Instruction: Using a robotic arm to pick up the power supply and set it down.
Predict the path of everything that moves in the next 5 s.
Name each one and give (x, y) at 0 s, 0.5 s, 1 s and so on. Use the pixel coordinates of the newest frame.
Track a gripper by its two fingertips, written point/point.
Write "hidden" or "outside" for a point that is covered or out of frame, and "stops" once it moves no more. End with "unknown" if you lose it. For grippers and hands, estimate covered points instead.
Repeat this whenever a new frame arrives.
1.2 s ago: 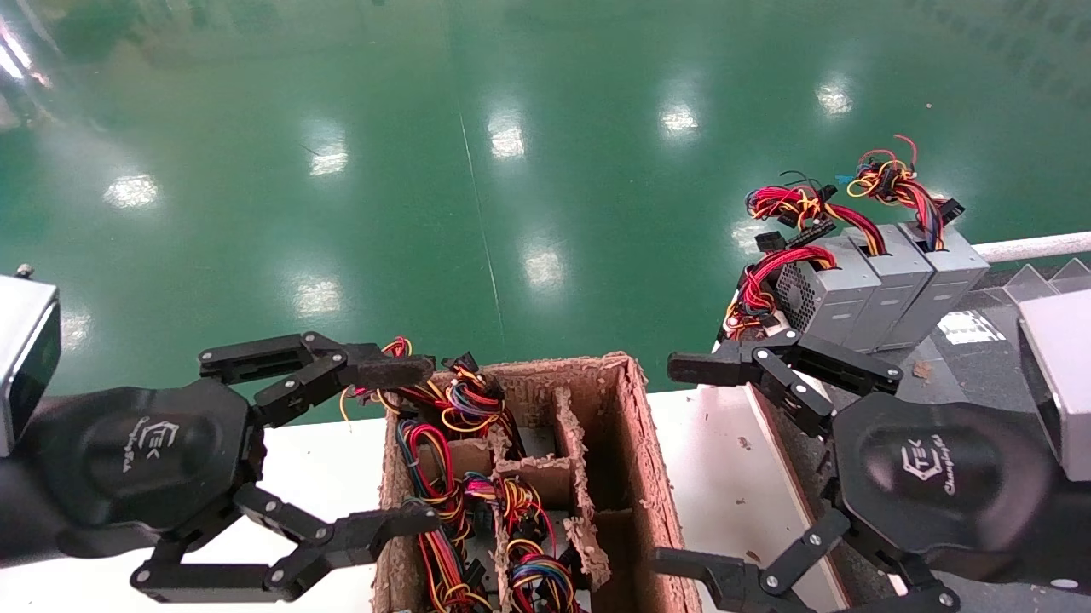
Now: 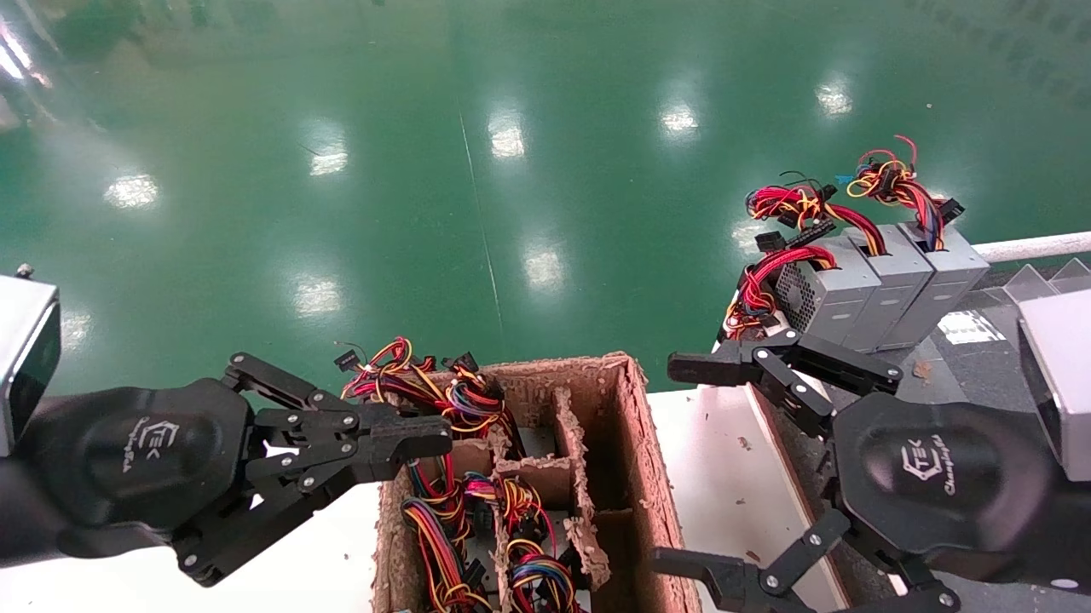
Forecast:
gray power supply with colored cables: hidden hidden hidden hidden hidden hidden hidden (435, 604) (480, 587) (548, 505) (690, 433)
robot's left gripper: (452, 446)/(452, 432) (452, 448)/(451, 430) (447, 477)/(447, 404) (429, 521)/(431, 373) (414, 544)/(419, 359) stops
robot's right gripper: (658, 557)/(667, 403) (650, 559)/(661, 414) outside/(597, 497) outside/(494, 600) outside outside outside outside (436, 549)/(442, 530) (559, 397)/(564, 381) (813, 215)/(818, 201)

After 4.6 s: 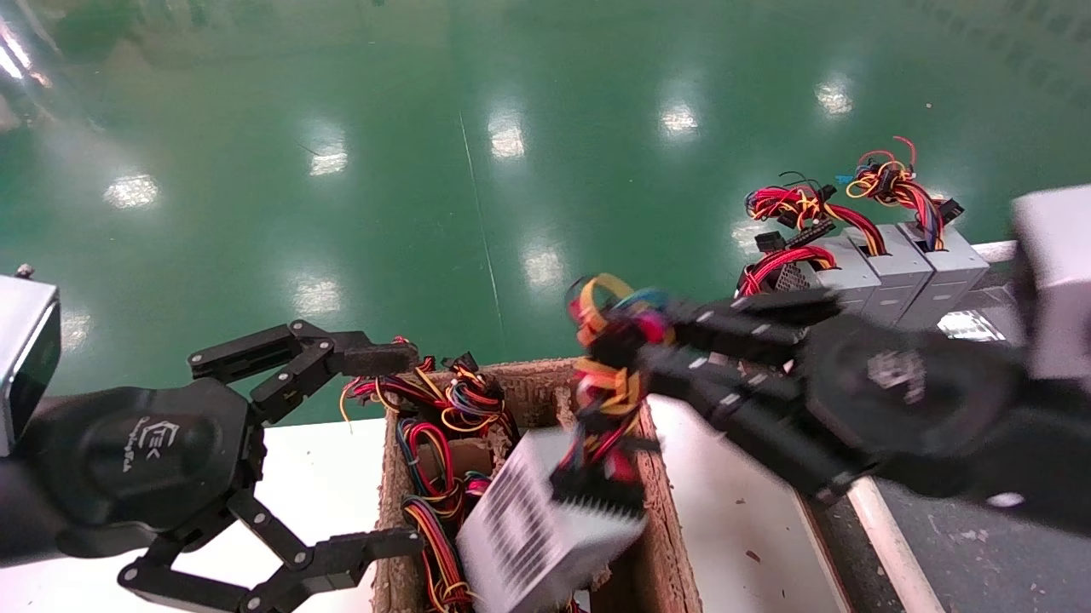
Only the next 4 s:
gray power supply with colored cables: (563, 485) (722, 419) (882, 353) (907, 329) (874, 334) (857, 340) (846, 344) stops
robot's right gripper: (600, 358)/(605, 342) (866, 196)/(873, 183) (1014, 189)/(1023, 180) (952, 220)/(960, 212) (911, 217)/(918, 209) (898, 236)/(909, 223) (865, 272)/(889, 239) (814, 313)/(846, 250) (761, 366)/(789, 279)

